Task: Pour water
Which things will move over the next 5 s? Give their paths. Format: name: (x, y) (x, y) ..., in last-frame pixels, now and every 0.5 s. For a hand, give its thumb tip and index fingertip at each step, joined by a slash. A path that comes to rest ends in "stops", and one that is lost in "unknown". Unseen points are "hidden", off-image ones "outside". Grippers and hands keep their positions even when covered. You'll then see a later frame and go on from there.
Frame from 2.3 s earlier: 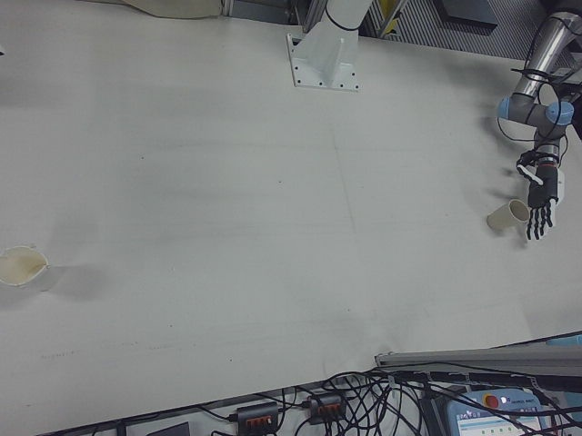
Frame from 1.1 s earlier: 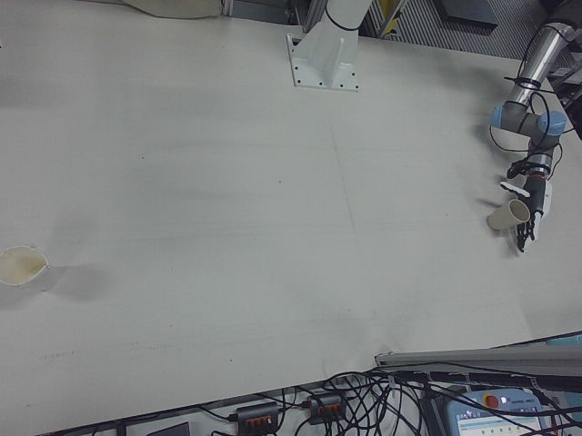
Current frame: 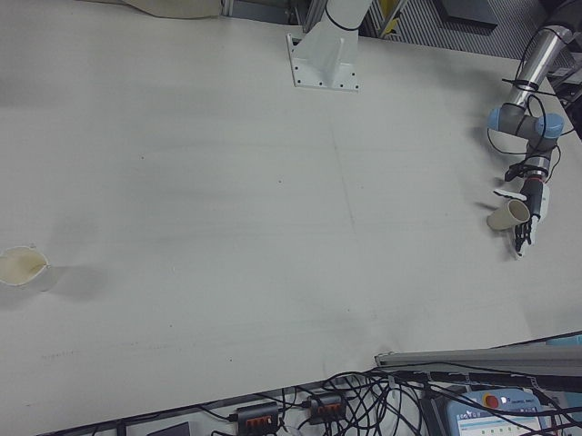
cream spouted cup: (26, 268) (26, 268) (26, 268) (26, 268) (26, 268) (26, 268) (26, 268) (27, 268) (30, 268) (45, 262) (75, 246)
beige cylindrical cup: (507, 214) (508, 215) (509, 216) (511, 215) (515, 211) (515, 208) (515, 205) stops
left robot hand: outside outside outside outside (17, 136)/(0, 204) (25, 165)/(0, 236) (32, 194)/(0, 269) (44, 217)/(9, 289) (62, 230)/(31, 290) (79, 244)/(54, 283) (97, 253)/(78, 266)
right robot hand: (494, 191)/(520, 255) (493, 196)/(515, 244) (492, 200)/(510, 233) (494, 203)/(509, 225) (499, 202)/(513, 221) (499, 199)/(512, 218) (499, 196)/(512, 216) stops

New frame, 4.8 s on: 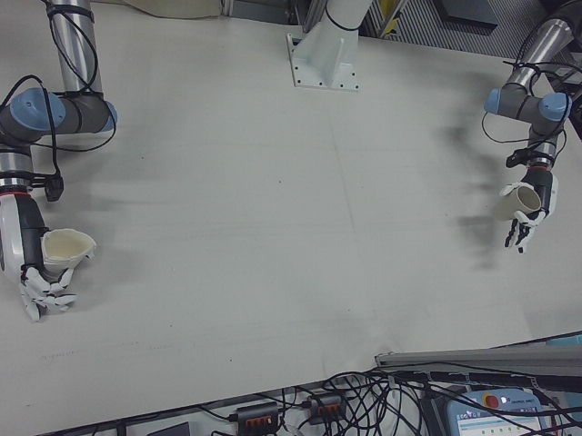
cream spouted cup: (67, 252) (91, 234) (144, 181) (231, 150) (343, 140) (384, 118) (370, 92) (214, 143) (58, 195) (25, 219) (12, 238)
beige cylindrical cup: (517, 203) (516, 200) (474, 192) hidden hidden hidden (383, 168) (445, 186) (507, 204) (526, 207) (537, 206)
left robot hand: (92, 255)/(71, 270) (108, 249)/(95, 257) (161, 211)/(149, 211) (248, 182)/(243, 183) (356, 161)/(364, 171) (396, 137)/(409, 151) (380, 115)/(395, 130) (233, 163)/(240, 180) (87, 211)/(85, 231) (50, 227)/(42, 249) (32, 238)/(19, 262)
right robot hand: (500, 194)/(515, 213) (500, 190)/(515, 209) (458, 181)/(470, 199) (420, 173)/(428, 193) (388, 166)/(393, 189) (372, 162)/(377, 186) (372, 161)/(377, 183) (431, 178)/(441, 198) (491, 196)/(505, 213) (510, 198)/(524, 215) (522, 198)/(537, 214)

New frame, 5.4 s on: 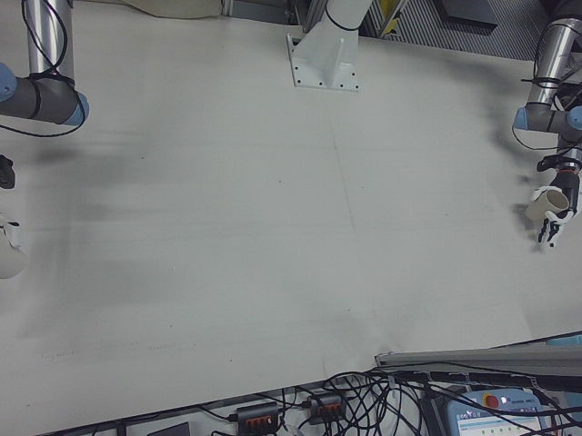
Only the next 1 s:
cream spouted cup: (2, 253) (87, 348) (133, 400)
beige cylindrical cup: (547, 205) (541, 212) (537, 216)
left robot hand: (17, 246)/(0, 272) (28, 217)/(0, 269) (35, 202)/(0, 268)
right robot hand: (532, 198)/(547, 213) (537, 190)/(552, 232) (540, 185)/(555, 243)

